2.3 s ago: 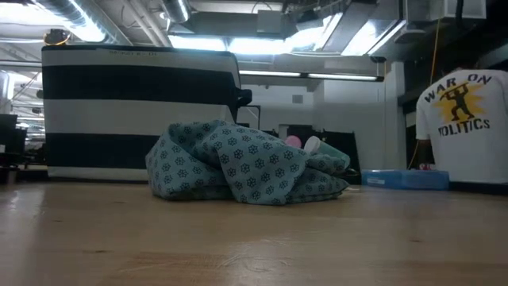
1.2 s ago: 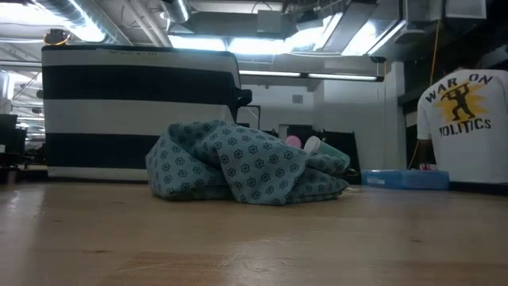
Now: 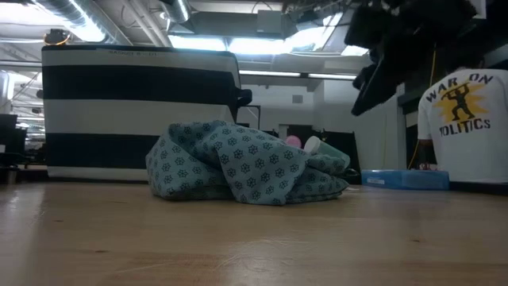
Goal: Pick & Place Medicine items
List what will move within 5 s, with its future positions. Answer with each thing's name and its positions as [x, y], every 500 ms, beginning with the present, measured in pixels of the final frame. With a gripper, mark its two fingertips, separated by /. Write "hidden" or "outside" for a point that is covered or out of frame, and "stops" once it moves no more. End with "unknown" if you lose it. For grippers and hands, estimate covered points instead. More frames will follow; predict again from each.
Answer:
green bottle with white cap: [327, 153] [327, 153] [327, 153] [326, 153] [326, 153] [317, 114] hidden hidden hidden hidden hidden
right gripper: [354, 85]/[354, 114] [341, 119]/[352, 137] [328, 153]/[349, 160] [331, 155]/[345, 161] [334, 157]/[341, 161] [325, 116]/[330, 121] outside outside outside outside outside

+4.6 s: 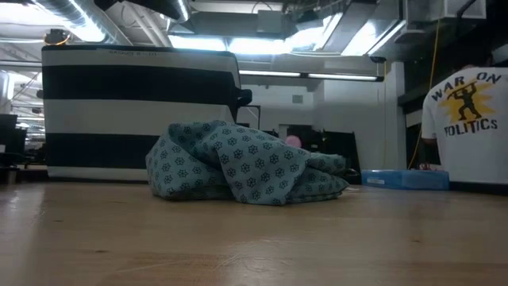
pink bottle: [292, 145] [292, 145] [292, 145] [292, 145] [292, 145] [292, 145] [292, 145] [292, 145] [292, 145] [294, 149] [292, 135]
right gripper: outside outside outside outside [441, 43]/[471, 79] [344, 49]/[374, 78] [294, 81]/[311, 108] [277, 118]/[296, 138] [281, 136]/[300, 151] [281, 144]/[296, 154] [280, 131]/[290, 138]

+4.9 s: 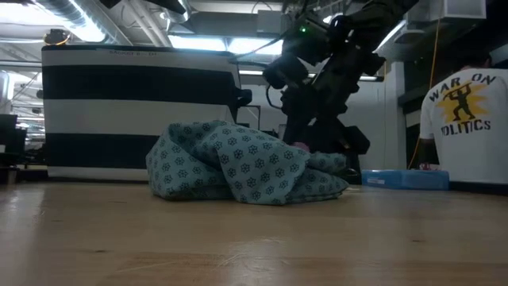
pink bottle: [295, 152] [303, 68] [389, 2] hidden hidden hidden hidden hidden hidden hidden hidden
left gripper: [187, 13]/[189, 0] [186, 14]/[189, 0] [186, 14]/[189, 0] [186, 14]/[189, 0] [186, 16]/[190, 0] [189, 22]/[197, 3] [193, 26]/[204, 5] [199, 24]/[212, 3] [195, 40]/[214, 22] [182, 93]/[211, 81] [180, 142]/[216, 134]
right gripper: [283, 149]/[291, 154] [272, 80]/[284, 88] outside outside outside outside outside outside outside [439, 47]/[442, 70] [434, 44]/[436, 70]

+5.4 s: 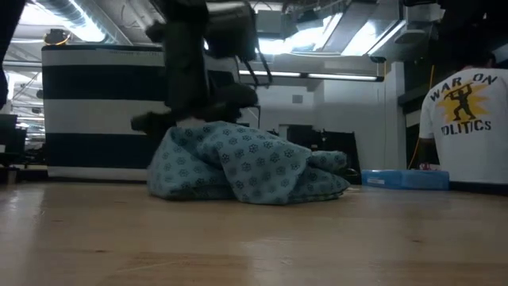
blue patterned hospital gown: [245, 164] [291, 167] [337, 169] [362, 148] [329, 70] [290, 14] [242, 13] [198, 28] [154, 43] hidden hidden
left gripper: [181, 163]/[218, 154] [225, 171]/[247, 163] [268, 179]/[276, 172] [314, 112]/[319, 102] [313, 28]/[314, 21] outside outside outside [143, 11]/[155, 8] [157, 23]/[168, 19] [180, 41]/[191, 37]
right gripper: [433, 44]/[435, 70] [433, 46]/[434, 71] [432, 48]/[433, 73] [427, 48]/[429, 73] [415, 44]/[417, 67] [406, 43]/[407, 66] [398, 41]/[399, 65] [390, 42]/[392, 66] [382, 42]/[385, 67] stops

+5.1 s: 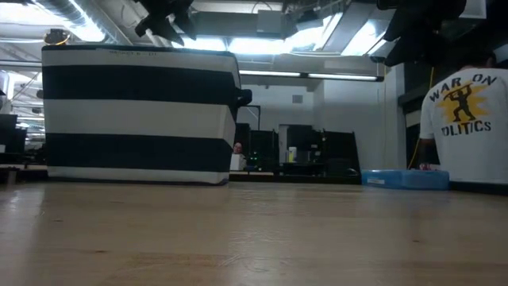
left gripper: [184, 45]/[195, 41] [176, 32]/[206, 27] outside outside outside outside outside [107, 60]/[134, 2] [109, 67]/[129, 19] [111, 75]/[122, 41] [115, 78]/[115, 54]
right gripper: [383, 39]/[385, 64] [380, 42]/[381, 65] [381, 40]/[383, 65] outside outside outside [441, 14]/[454, 30] [430, 17]/[440, 52] [429, 30]/[435, 66] [433, 44]/[434, 77] [435, 56]/[433, 86]

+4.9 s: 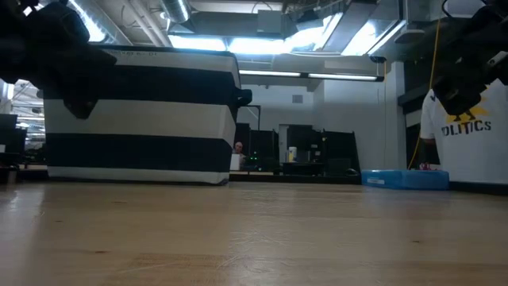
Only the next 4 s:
left gripper: [113, 82]/[117, 59] [123, 64]/[110, 37] [120, 49]/[107, 20] [121, 53]/[109, 25] [122, 57]/[110, 30] [124, 61]/[112, 35] stops

